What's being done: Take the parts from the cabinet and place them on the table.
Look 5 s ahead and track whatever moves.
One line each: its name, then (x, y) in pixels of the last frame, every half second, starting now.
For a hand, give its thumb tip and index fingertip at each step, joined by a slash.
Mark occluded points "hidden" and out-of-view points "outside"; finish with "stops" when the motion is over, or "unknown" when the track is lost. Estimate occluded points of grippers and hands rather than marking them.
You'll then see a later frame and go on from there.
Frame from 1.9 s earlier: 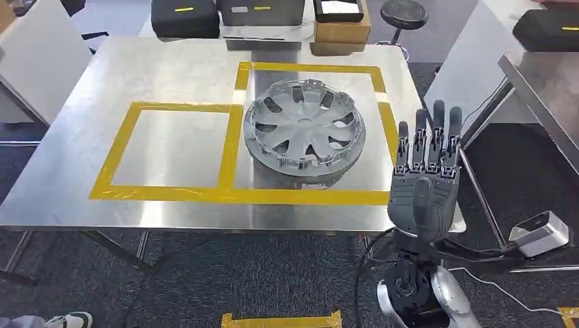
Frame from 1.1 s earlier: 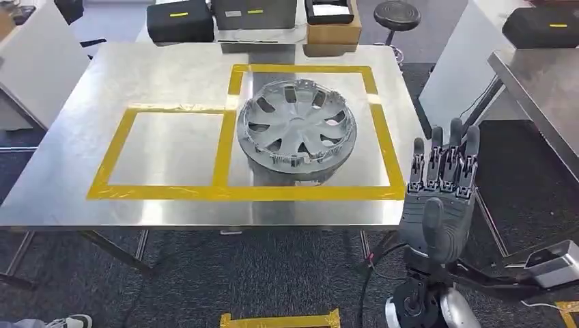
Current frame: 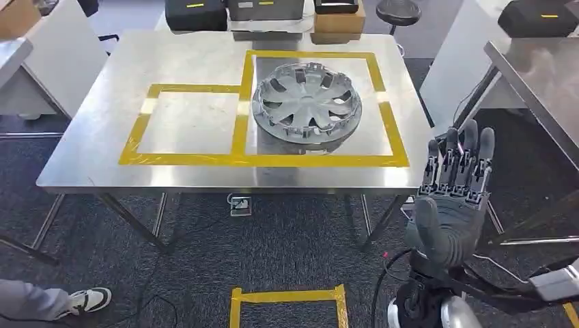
right five-fingered robot hand: (424, 200)/(488, 130) (413, 200)/(464, 136) (427, 206)/(484, 145) (419, 209)/(473, 153) (416, 207)/(470, 152) (417, 206)/(474, 150) (430, 207)/(497, 151) (459, 216)/(512, 156) (494, 226)/(515, 155) (529, 239)/(521, 156) (555, 270)/(575, 174)
human hand on the left: outside outside outside (25, 145)/(30, 140) (28, 133)/(33, 128) (37, 118)/(41, 114) (61, 100)/(65, 98) (30, 102)/(33, 99) outside outside outside

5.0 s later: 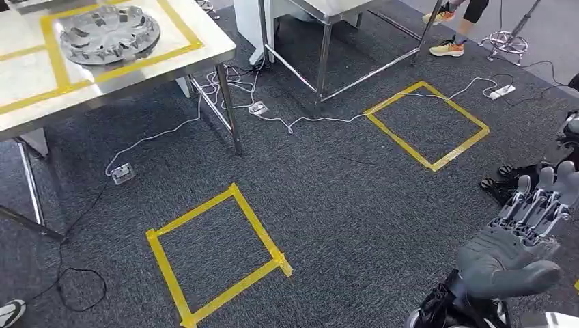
right five-fingered robot hand: (555, 270)/(575, 174) (532, 250)/(554, 161) (542, 249)/(562, 165) (524, 234)/(546, 154) (538, 243)/(561, 162) (516, 224)/(535, 150) (448, 237)/(459, 195) (408, 282)/(410, 261) (409, 327)/(413, 317) outside outside

